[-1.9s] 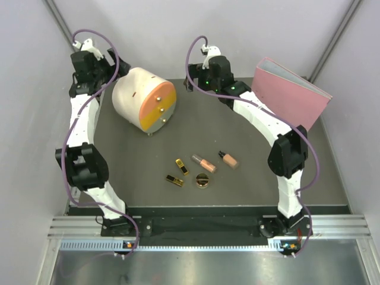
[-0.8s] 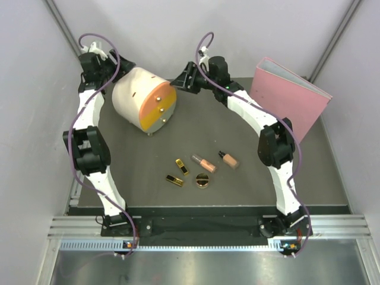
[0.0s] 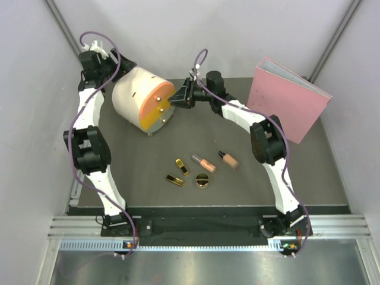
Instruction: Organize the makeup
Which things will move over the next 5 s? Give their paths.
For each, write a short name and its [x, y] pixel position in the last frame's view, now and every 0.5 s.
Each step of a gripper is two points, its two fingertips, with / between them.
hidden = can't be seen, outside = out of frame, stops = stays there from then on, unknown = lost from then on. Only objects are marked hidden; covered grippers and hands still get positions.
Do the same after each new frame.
orange drawer: [149, 98] [149, 98] [149, 98] [149, 98] [150, 98] [154, 101] [160, 104] [162, 106] stops
robot's left gripper: [125, 70]/[135, 63] [125, 72]/[135, 65] [125, 72]/[135, 65] [124, 72]/[135, 66] [125, 73]/[135, 66] [125, 74]/[135, 67] [125, 74]/[136, 67] [125, 77]/[136, 70] [125, 77]/[136, 70] [123, 74]/[135, 67] [115, 55]/[128, 49]
robot's right gripper: [168, 101]/[171, 104] [163, 100]/[165, 103] [157, 100]/[159, 104] [157, 100]/[157, 101] [158, 102]/[158, 102] [164, 104]/[164, 105] [172, 109]/[172, 109] [174, 111]/[174, 111] [176, 111]/[178, 114] [178, 112]/[181, 116] [188, 111]/[195, 111]

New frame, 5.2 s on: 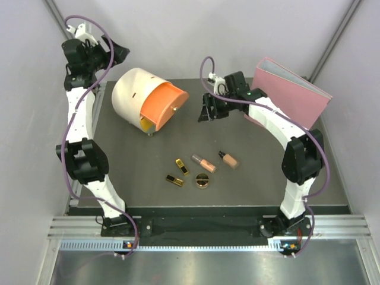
foundation bottle with black cap: [229, 160] [229, 160] [229, 160] [229, 160] [226, 153] [220, 138] [197, 100] [176, 91] [163, 85] [160, 89] [160, 99]
robot's left gripper: [113, 55]/[127, 50] [114, 63]/[128, 57] [116, 67]/[129, 61] [117, 68]/[131, 62] [118, 69]/[131, 63] [118, 70]/[131, 63] [118, 70]/[132, 64] stops
robot's right gripper: [199, 122]/[208, 119] [217, 129]/[229, 124] [223, 147]/[234, 140] [226, 160]/[235, 153] [228, 161]/[230, 159] [216, 136]/[219, 133] [194, 101]/[198, 99] [172, 93]/[175, 92] [158, 87]/[162, 86] [158, 91]/[161, 90] [157, 97]/[164, 95]

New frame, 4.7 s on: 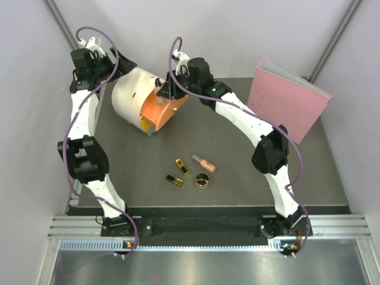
foundation bottle with black cap: [160, 93] [160, 104] stops
peach tube with silver cap: [204, 163] [204, 163] [204, 163] [204, 163] [204, 163] [204, 165] [205, 165] [205, 157] [196, 126] [179, 102] [166, 92]
robot's left gripper: [121, 70]/[135, 64] [121, 70]/[135, 64] [121, 69]/[134, 63] [122, 71]/[135, 65] [121, 71]/[135, 65] [121, 71]/[135, 65] [119, 75]/[133, 69] [116, 81]/[132, 75] stops
robot's right gripper: [158, 95]/[161, 94] [156, 97]/[165, 94] [161, 94]/[174, 88] [195, 134]/[206, 125] [201, 159]/[209, 152] [198, 162]/[203, 157] [200, 166]/[203, 163] [203, 162]/[206, 159] [189, 122]/[193, 118] [172, 97]/[176, 94] [161, 88]/[165, 86]

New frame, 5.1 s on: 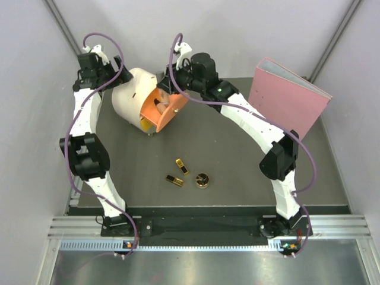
orange drawer: [164, 107] [164, 107] [164, 107] [164, 107] [164, 107] [164, 107] [162, 106] [155, 102] [148, 100] stops
foundation bottle with black cap: [160, 106] [161, 106] [162, 106] [163, 106] [163, 106] [162, 105] [161, 103] [154, 100] hidden hidden hidden
peach tube with silver cap: [163, 89] [157, 97] [152, 104] [150, 107] [153, 106] [154, 106] [153, 105] [146, 103] hidden hidden hidden
robot's right gripper: [158, 85]/[162, 83] [154, 94]/[158, 92] [152, 93]/[162, 90] [158, 89]/[169, 85] [201, 91]/[201, 91] [192, 113]/[192, 113] [179, 106]/[179, 106] [166, 99]/[166, 99] [156, 98]/[156, 98] [164, 110]/[165, 110] [162, 111]/[166, 112]

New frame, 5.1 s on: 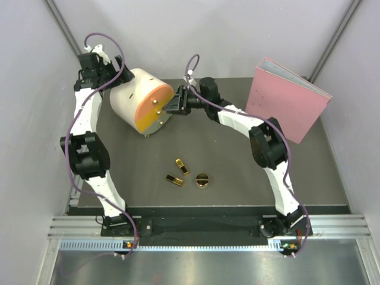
yellow drawer: [149, 108] [149, 108] [149, 108] [149, 108] [149, 108] [149, 108] [150, 109] [155, 112] [161, 116] stops
robot's right gripper: [163, 110]/[167, 112] [164, 112]/[168, 115] [160, 106]/[162, 110] [158, 108]/[160, 112] [159, 112]/[162, 116] [157, 114]/[158, 116] [160, 115]/[160, 115] [166, 118]/[166, 119] [175, 123]/[175, 123] [177, 127]/[182, 130] [188, 133]/[195, 133]

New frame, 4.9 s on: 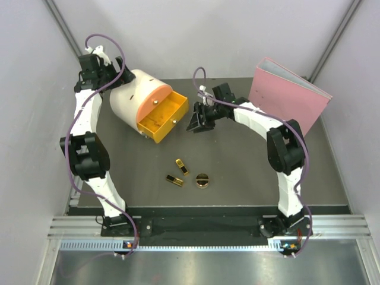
black and gold lipstick: [182, 167] [182, 167] [182, 167] [184, 167] [186, 168] [177, 137] [173, 102] [170, 95] [170, 111] stops
robot's right gripper: [187, 132]/[193, 133] [185, 161]/[192, 155] [184, 173]/[190, 165] [183, 176]/[188, 168] [187, 170]/[189, 168] [179, 146]/[180, 144] [171, 104]/[174, 103] [170, 99]/[172, 98] [168, 106]/[173, 103] [167, 108]/[177, 103] [177, 133]/[185, 123]

